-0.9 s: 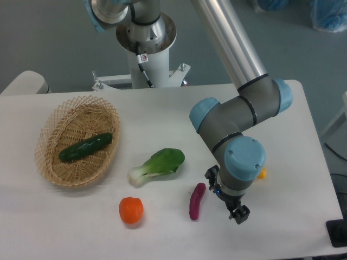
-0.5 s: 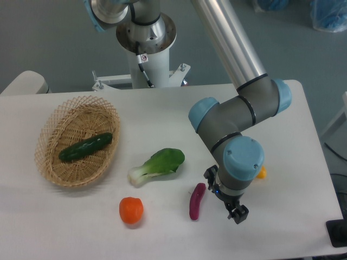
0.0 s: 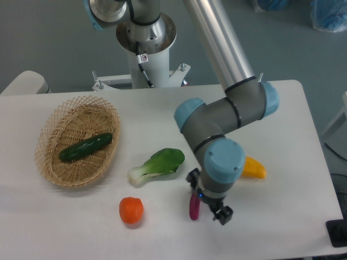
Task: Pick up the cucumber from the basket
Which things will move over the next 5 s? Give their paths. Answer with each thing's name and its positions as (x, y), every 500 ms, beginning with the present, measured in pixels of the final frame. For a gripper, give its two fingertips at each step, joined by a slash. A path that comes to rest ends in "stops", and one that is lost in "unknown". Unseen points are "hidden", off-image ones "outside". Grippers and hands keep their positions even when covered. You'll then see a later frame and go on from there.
dark green cucumber: (86, 147) (86, 147) (86, 147) (86, 147) (86, 147) (86, 147) (82, 147) (84, 148) (113, 157) (146, 175) (180, 192)
gripper: (217, 217)/(196, 192) (182, 220)/(160, 197) (155, 209)/(133, 186) (114, 175)/(96, 152) (86, 163)/(69, 143) (87, 161)/(69, 143) (82, 155)/(78, 152) (80, 153)/(79, 152) (109, 164)/(109, 164) (143, 184)/(142, 184) (181, 197)/(179, 196)

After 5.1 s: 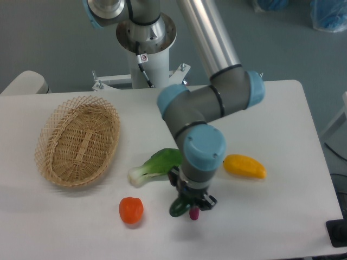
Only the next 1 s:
dark green cucumber: (188, 195) (205, 204) (209, 205)
gripper: (188, 201)/(187, 199) (207, 210)/(206, 209) (211, 212)/(210, 210)

